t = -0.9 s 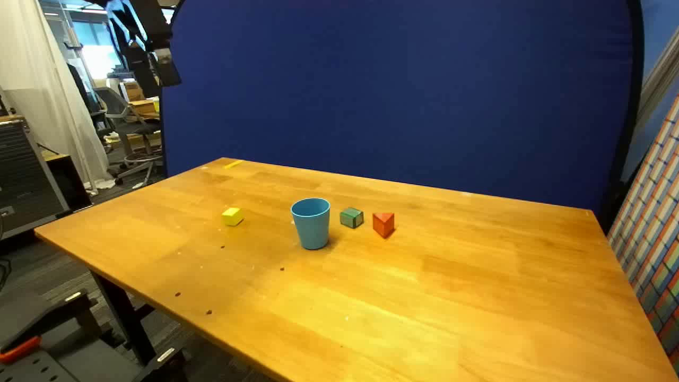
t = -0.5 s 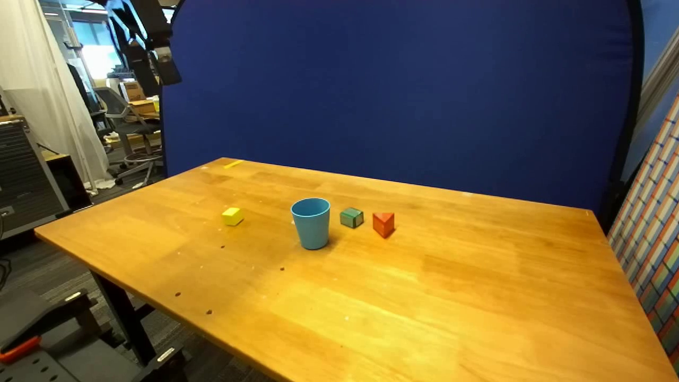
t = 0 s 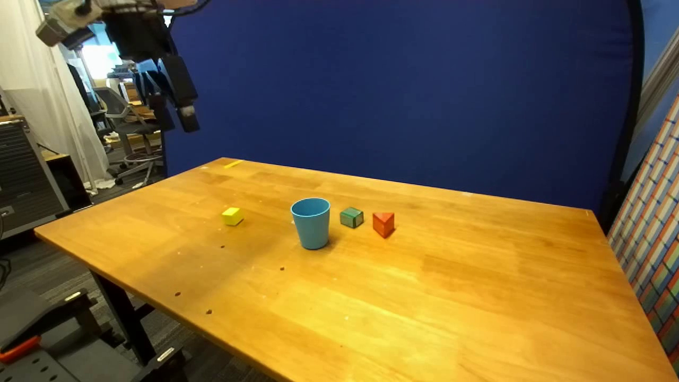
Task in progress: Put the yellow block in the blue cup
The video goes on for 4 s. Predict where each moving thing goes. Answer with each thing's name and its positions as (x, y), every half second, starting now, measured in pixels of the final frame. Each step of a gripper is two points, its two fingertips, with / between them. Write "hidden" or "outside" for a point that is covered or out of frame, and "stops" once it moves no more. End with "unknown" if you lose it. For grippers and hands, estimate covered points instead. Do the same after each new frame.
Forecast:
yellow block: (232, 216) (232, 216) (232, 216) (232, 216) (233, 217) (252, 200) (282, 171) (300, 169) hidden
gripper: (193, 131)/(170, 131) (214, 181)/(190, 175) (255, 205)/(231, 198) (260, 215)/(237, 207) (245, 222)/(226, 213) (247, 218)/(238, 214) (288, 173)/(280, 170) (306, 170)/(299, 166) (301, 186)/(288, 177)

